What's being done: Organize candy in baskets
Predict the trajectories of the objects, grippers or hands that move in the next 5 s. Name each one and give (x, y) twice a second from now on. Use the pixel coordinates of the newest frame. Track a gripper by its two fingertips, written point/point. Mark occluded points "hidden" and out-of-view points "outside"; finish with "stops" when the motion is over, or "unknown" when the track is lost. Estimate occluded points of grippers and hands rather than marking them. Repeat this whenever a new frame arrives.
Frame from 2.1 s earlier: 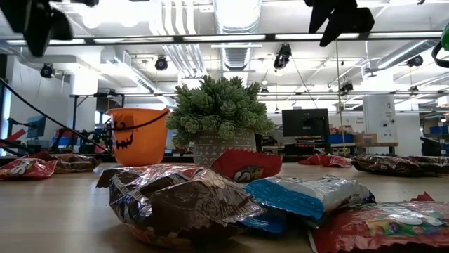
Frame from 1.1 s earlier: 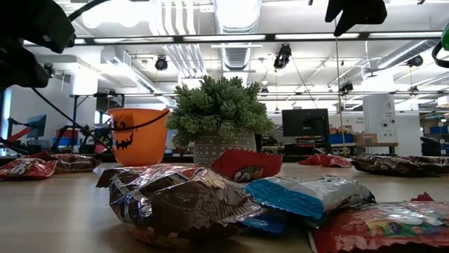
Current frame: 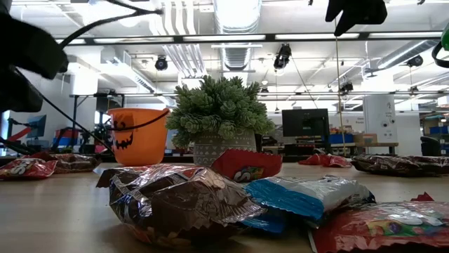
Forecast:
brown candy packet: hidden hidden hidden hidden hidden (67, 20) hidden hidden hidden hidden (255, 11)
robot's left gripper: outside outside outside outside outside (103, 17)/(103, 17) outside outside outside outside outside
robot's right gripper: (327, 20)/(334, 33) (327, 20)/(334, 33) (327, 20)/(334, 33) (327, 20)/(334, 33) (326, 19)/(333, 32) outside outside outside outside outside outside

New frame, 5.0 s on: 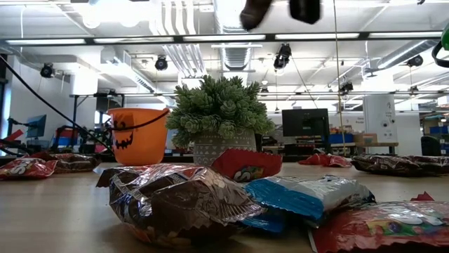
brown candy packet: (255, 11) (366, 3) hidden hidden hidden hidden hidden hidden hidden hidden hidden
robot's right gripper: outside outside outside outside outside outside outside outside/(291, 34) (297, 34)/(273, 67) (299, 74)/(274, 100) (347, 88)/(309, 115)

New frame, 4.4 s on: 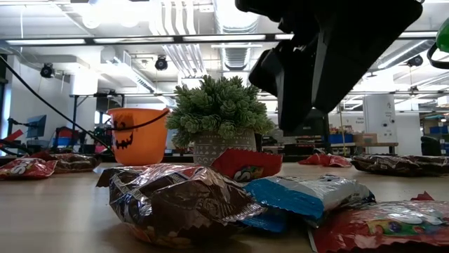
blue and white candy packet: (309, 197) (309, 197) (309, 197) (315, 196) (313, 196) (308, 198) (308, 185) (307, 149) (279, 116) (250, 84) (236, 68)
robot's right gripper: (299, 74)/(274, 100) (342, 81)/(305, 109) (350, 106)/(312, 129) (353, 125)/(314, 144) (327, 115)/(292, 135) (330, 147)/(291, 161) (311, 161)/(302, 165) (303, 59)/(303, 60) (254, 32)/(254, 32) (236, 51)/(236, 51) (239, 69)/(239, 69)

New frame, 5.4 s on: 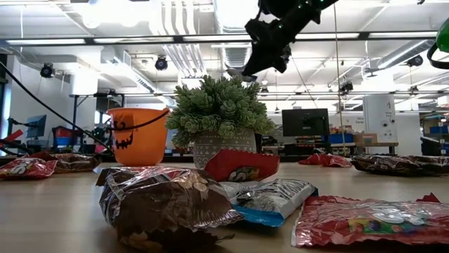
robot's left gripper: outside outside outside (144, 3)/outside (142, 14)/(137, 8) (133, 20)/(128, 15) stops
robot's right gripper: (244, 75)/(244, 75) (242, 73)/(242, 73) (241, 84)/(245, 87) (268, 61)/(271, 65) (306, 68)/(309, 70) (327, 102)/(331, 103) (351, 126)/(357, 127) (352, 131)/(355, 133) (346, 121)/(353, 125) (329, 130)/(338, 134) (334, 144)/(339, 146)

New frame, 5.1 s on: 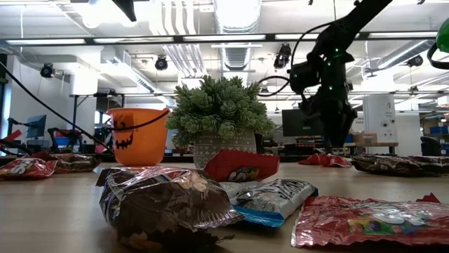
red candy packet: (335, 161) (335, 161) (335, 161) (335, 156) (335, 152) (314, 128) (289, 100) (273, 87) (242, 58) (216, 36) (198, 50)
robot's left gripper: (134, 21)/(131, 15) (132, 22)/(131, 15) (130, 23)/(129, 17) (130, 23)/(129, 17) (128, 21)/(127, 14) (124, 15)/(124, 8) (118, 8)/(119, 0) (114, 4)/outside (112, 2)/outside outside outside
robot's right gripper: (334, 147)/(340, 148) (332, 154)/(337, 154) (332, 156)/(338, 158) (335, 167)/(340, 168) (340, 159)/(341, 159) (310, 126)/(311, 126) (286, 100)/(287, 101) (273, 90)/(273, 90) (241, 59)/(242, 60) (214, 41)/(215, 41) (194, 53)/(194, 53)

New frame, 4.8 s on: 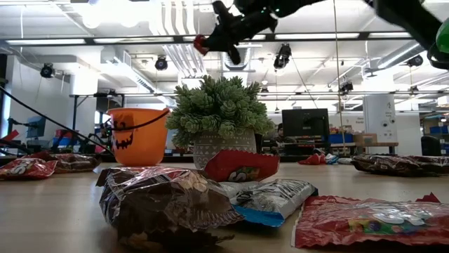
red candy packet: (201, 45) (195, 56) (191, 63) hidden hidden hidden hidden hidden hidden hidden hidden
robot's right gripper: (201, 47)/(201, 48) (191, 63)/(191, 63) (190, 63)/(190, 63) (180, 37)/(180, 37) outside outside outside outside outside outside outside

